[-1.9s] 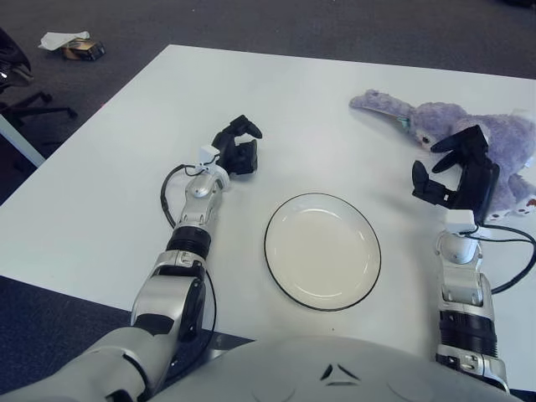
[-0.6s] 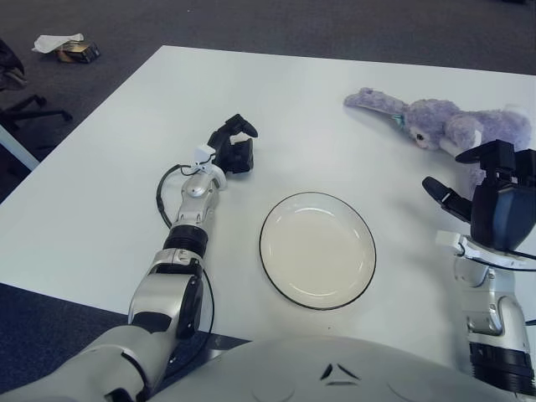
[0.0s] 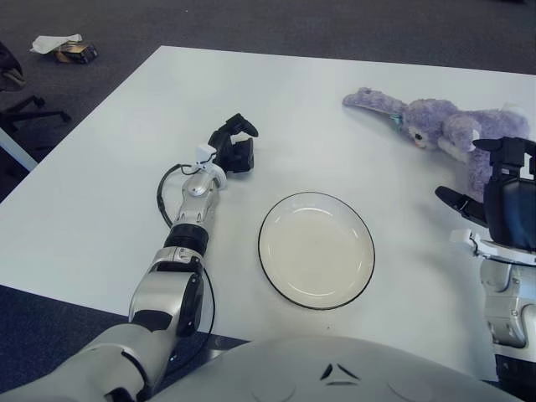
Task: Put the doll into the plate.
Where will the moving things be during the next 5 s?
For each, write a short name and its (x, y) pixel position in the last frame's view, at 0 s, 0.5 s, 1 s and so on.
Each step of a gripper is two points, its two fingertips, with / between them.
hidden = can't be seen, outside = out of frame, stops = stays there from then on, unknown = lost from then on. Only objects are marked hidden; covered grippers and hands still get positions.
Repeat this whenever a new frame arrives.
purple plush bunny doll: (466, 138) (465, 137) (463, 137) (463, 137) (463, 137) (463, 136) (462, 134) (461, 133) (459, 132) (457, 131) (453, 129)
right gripper: (437, 190)/(474, 143) (456, 187)/(497, 133) (466, 173)/(516, 114) (464, 162)/(518, 104) (465, 157)/(521, 96) (465, 150)/(518, 91) (463, 148)/(511, 95) (462, 148)/(504, 105) (462, 146)/(501, 110) (460, 144)/(499, 114) (459, 142)/(496, 119)

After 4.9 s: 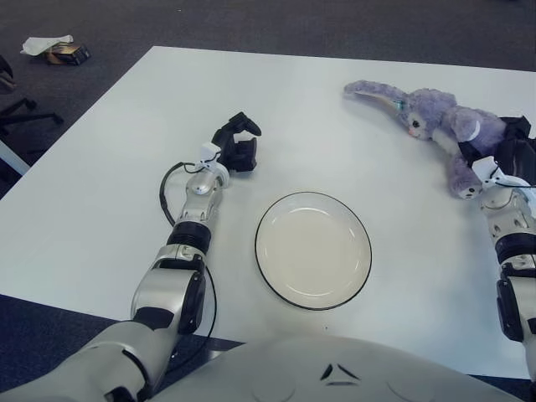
purple plush bunny doll: (455, 129) (447, 129) (436, 129) (406, 126) (377, 136) (369, 146) (366, 145) (366, 142) (360, 137) (352, 133) (340, 133)
white plate with dark rim: (314, 251) (312, 251) (310, 251) (307, 251) stops
left gripper: (255, 139)/(260, 134) (255, 139)/(260, 134) (256, 140)/(261, 135) (262, 141)/(266, 135) (270, 141)/(273, 133) (274, 143)/(276, 132) (281, 150)/(281, 134) (285, 158)/(282, 128) (281, 161)/(285, 114) (277, 160)/(288, 111) (277, 159)/(293, 109)
right gripper: (460, 142)/(497, 119) (458, 141)/(492, 120) (453, 139)/(482, 120) (435, 131)/(454, 117) (410, 129)/(424, 120) (404, 132)/(416, 127) (403, 126)/(415, 123) (400, 123)/(413, 120) (395, 118)/(407, 117) (386, 113)/(399, 117) (379, 109)/(392, 122)

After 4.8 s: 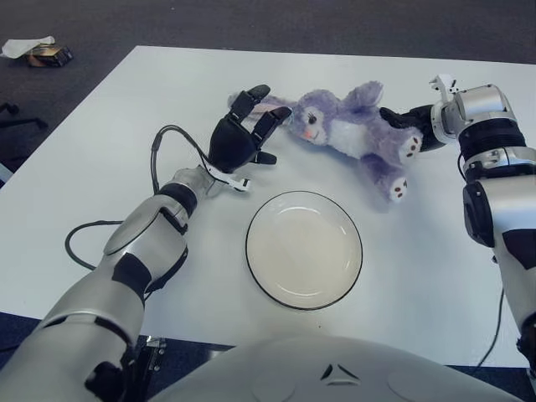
purple plush bunny doll: (345, 131) (333, 135) (323, 144) (320, 149) (320, 149) (320, 149) (319, 147) (317, 137) (317, 134) (319, 134) (322, 135)
left gripper: (276, 160)/(291, 111) (280, 158)/(296, 106) (288, 157)/(305, 102) (294, 157)/(312, 100) (295, 158)/(314, 101) (293, 159)/(312, 104) (288, 161)/(306, 110) (287, 157)/(306, 106) (288, 154)/(308, 99) (295, 152)/(311, 99) (303, 151)/(314, 101)
right gripper: (381, 110)/(395, 121) (376, 107)/(386, 123) (374, 111)/(379, 130) (378, 130)/(379, 131) (381, 143)/(387, 129) (383, 144)/(399, 126) (397, 132)/(416, 113) (407, 132)/(428, 113) (412, 137)/(435, 117) (411, 141)/(434, 122) (410, 145)/(432, 126)

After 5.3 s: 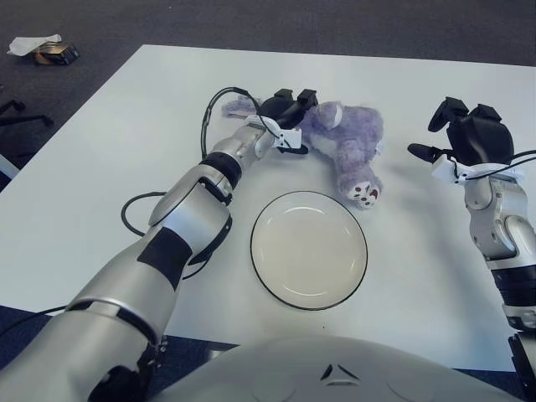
purple plush bunny doll: (324, 136) (323, 138) (320, 139) (314, 139) (308, 138) (307, 138) (314, 115) (318, 116) (322, 125) (321, 137) (320, 134)
left gripper: (307, 151)/(316, 102) (304, 149)/(315, 106) (301, 147)/(312, 110) (291, 143)/(303, 108) (281, 139)/(294, 106) (277, 138)/(287, 118) (278, 116)/(272, 128) (286, 116)/(276, 131) (292, 124)/(282, 138) (291, 135)/(281, 148) (296, 128)/(286, 146)
right gripper: (409, 147)/(430, 129) (410, 151)/(432, 133) (412, 152)/(433, 135) (410, 157)/(430, 140) (409, 162)/(428, 145) (406, 166)/(423, 150) (400, 172)/(417, 157) (394, 166)/(410, 147) (392, 156)/(410, 132) (394, 153)/(414, 126) (384, 159)/(404, 131)

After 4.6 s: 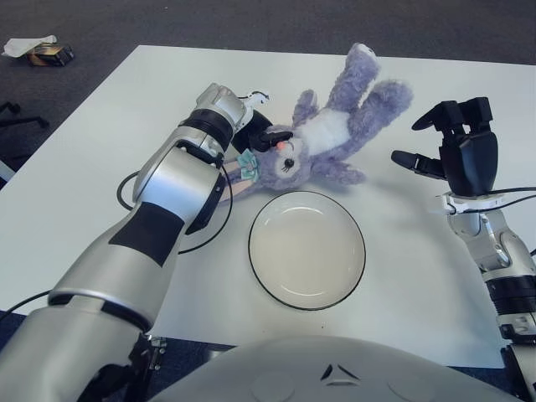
purple plush bunny doll: (321, 137) (320, 133) (324, 131) (327, 129) (330, 131) (331, 133) (333, 135) (337, 139) (340, 142) (340, 144) (340, 151)
left gripper: (292, 135)/(282, 148) (296, 126)/(286, 146) (302, 123)/(293, 143) (306, 123)/(297, 143) (310, 124)/(300, 144) (313, 127)/(302, 147) (316, 129)/(305, 149) (320, 133)/(310, 153) (324, 137)/(313, 156) (325, 139)/(315, 158) (327, 142)/(317, 161)
right gripper: (393, 155)/(413, 127) (382, 160)/(402, 131) (373, 166)/(377, 127) (373, 171)/(367, 119) (369, 176)/(359, 115) (364, 174)/(356, 109) (358, 169)/(355, 100) (356, 166)/(354, 96) (356, 165)/(353, 95) (355, 166)/(350, 98) (355, 170)/(341, 108)

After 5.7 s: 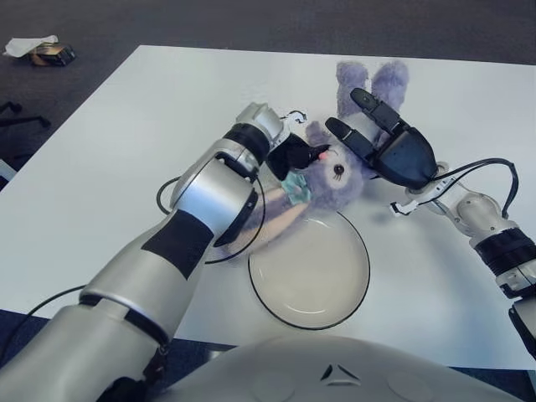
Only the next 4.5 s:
purple plush bunny doll: (339, 160) (341, 177) (345, 188) (345, 186) (343, 180) (345, 174) (348, 168) (355, 162) (369, 151) (374, 149)
white plate with dark rim: (309, 265) (311, 276) (305, 277) (295, 273) (285, 270) stops
left gripper: (329, 147)/(319, 166) (333, 144)/(326, 172) (338, 145)/(329, 177) (341, 145)/(330, 175) (342, 143)/(331, 169) (337, 128)/(332, 152) (331, 111)/(332, 131) (311, 96)/(328, 117) (292, 76)/(316, 94) (277, 60)/(301, 70)
right gripper: (355, 177)/(328, 122) (354, 173)/(328, 118) (354, 173)/(330, 117) (358, 171)/(338, 123) (364, 168)/(351, 132) (373, 167)/(364, 129) (382, 166)/(377, 123) (386, 165)/(382, 122) (394, 159)/(390, 118) (397, 158)/(393, 116)

